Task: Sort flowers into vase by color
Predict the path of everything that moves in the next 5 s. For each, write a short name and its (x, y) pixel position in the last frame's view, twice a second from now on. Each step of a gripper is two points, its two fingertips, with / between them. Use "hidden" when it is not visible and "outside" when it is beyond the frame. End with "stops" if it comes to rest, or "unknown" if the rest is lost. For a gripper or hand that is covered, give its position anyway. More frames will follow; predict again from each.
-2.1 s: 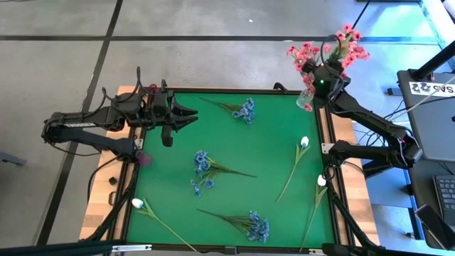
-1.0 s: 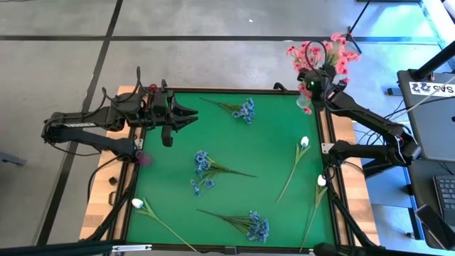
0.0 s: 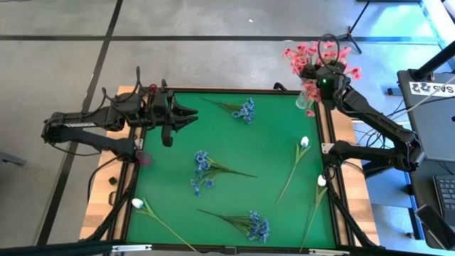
robot's right gripper: (317, 63)/(328, 67) (318, 65)/(328, 70) (316, 70)/(327, 74) (321, 70)/(323, 71) (321, 65)/(328, 69) (321, 58)/(329, 61) (326, 55)/(333, 58) (329, 52)/(333, 55) (325, 60)/(328, 63) (324, 66)/(326, 69) (322, 68)/(324, 71)

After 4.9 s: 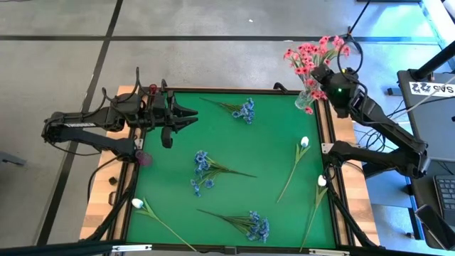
robot's left gripper: (197, 114)/(197, 119) (197, 116)/(197, 121) (196, 122)/(195, 128) (198, 123)/(197, 128) (202, 121)/(202, 126) (212, 137)/(212, 142) (223, 166)/(223, 173) (219, 183)/(222, 188) (213, 185)/(218, 190) (171, 160)/(177, 165) (151, 159)/(157, 167)
robot's right gripper: (321, 68)/(323, 70) (330, 67)/(331, 69) (334, 51)/(335, 52) (352, 38)/(353, 38) (349, 44)/(350, 44) (302, 60)/(302, 60) (283, 96)/(283, 96) (276, 136)/(276, 136) (286, 157)/(286, 157) (288, 153)/(288, 152) (283, 159)/(286, 149)

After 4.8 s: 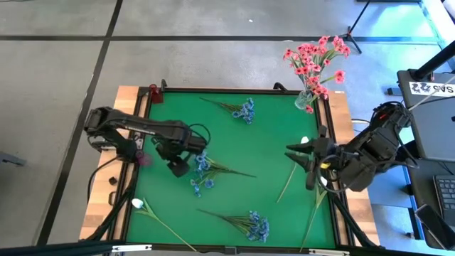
small purple glass vase: (143, 158) (143, 158) (143, 158) (143, 158) (143, 158) (145, 158) (154, 159) (157, 160) stops
robot's left gripper: (163, 159)/(168, 166) (143, 156)/(148, 164) (149, 154)/(153, 162) (143, 150)/(147, 159) (138, 152)/(140, 160) (140, 158)/(141, 164) (149, 160)/(151, 166) (151, 158)/(153, 166) (151, 157)/(154, 166) (157, 154)/(160, 163) (173, 149)/(175, 159)
robot's right gripper: (285, 154)/(287, 148) (278, 161)/(283, 147) (273, 159)/(279, 147) (271, 157)/(278, 145) (271, 158)/(277, 147) (271, 158)/(277, 147) (271, 158)/(277, 147) (270, 160)/(276, 149) (268, 163)/(274, 152) stops

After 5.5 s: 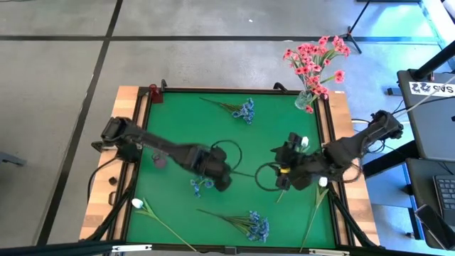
blue flower bunch: (213, 171) (213, 171) (213, 171) (213, 172) (208, 178) (210, 171) (214, 155) (215, 154) (217, 153) stops
robot's left gripper: (214, 167)/(221, 174) (226, 167)/(234, 166) (221, 170)/(228, 165) (216, 170)/(224, 164) (212, 174)/(220, 168) (216, 170)/(220, 167) (225, 145)/(225, 145) (223, 156)/(226, 154) (220, 167)/(223, 164) (228, 163)/(231, 161) (226, 161)/(232, 157)
robot's right gripper: (267, 163)/(271, 151) (265, 158)/(268, 146) (267, 128)/(269, 114) (280, 126)/(281, 112) (280, 122)/(281, 109) (287, 121)/(288, 107) (302, 112)/(305, 98) (299, 106)/(305, 91) (301, 113)/(304, 98) (301, 115)/(304, 100) (300, 118)/(302, 103)

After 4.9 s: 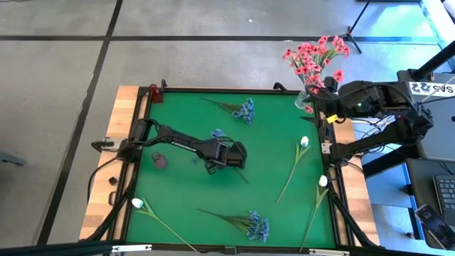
blue flower bunch: (219, 151) (219, 150) (215, 112) (168, 68) (148, 50) (149, 48) (154, 47) (155, 48) (156, 50) (159, 51) (167, 51)
robot's left gripper: (226, 161)/(232, 157) (225, 159)/(229, 157) (217, 123)/(218, 123) (166, 66)/(166, 66) (147, 60)/(147, 60) (152, 53)/(153, 53) (154, 56)/(154, 56) (155, 60)/(155, 60) (156, 62)/(156, 62) (155, 56)/(155, 56) (161, 47)/(161, 47)
robot's right gripper: (300, 118)/(303, 102) (300, 119)/(302, 103) (295, 123)/(295, 106) (261, 111)/(263, 94) (233, 105)/(240, 91) (236, 83)/(245, 70) (235, 79)/(244, 66) (236, 82)/(245, 69) (236, 83)/(245, 70) (237, 77)/(245, 64) (222, 75)/(229, 62)

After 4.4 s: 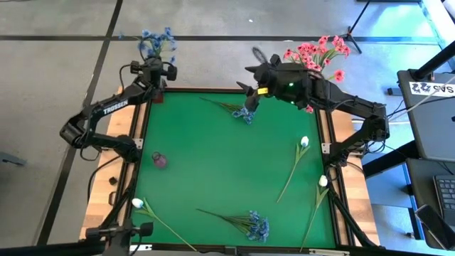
blue flower bunch: (157, 51) (165, 51) (173, 51) (179, 56) (182, 70) (184, 77) (185, 75) (163, 70) (151, 68) (149, 68) (146, 69)
robot's left gripper: (155, 59)/(155, 59) (155, 47)/(155, 47) (184, 58)/(184, 58) (198, 68)/(198, 68) (204, 75)/(205, 76) (209, 86)/(210, 89) (206, 84)/(206, 84) (170, 70)/(170, 70) (153, 67)/(154, 67) (148, 65)/(149, 65) (144, 72)/(144, 71)
robot's right gripper: (238, 81)/(246, 69) (228, 73)/(235, 60) (206, 84)/(213, 72) (204, 84)/(208, 77) (210, 89)/(210, 89) (214, 97)/(214, 96) (214, 97)/(215, 95) (222, 86)/(230, 73) (231, 86)/(240, 72) stops

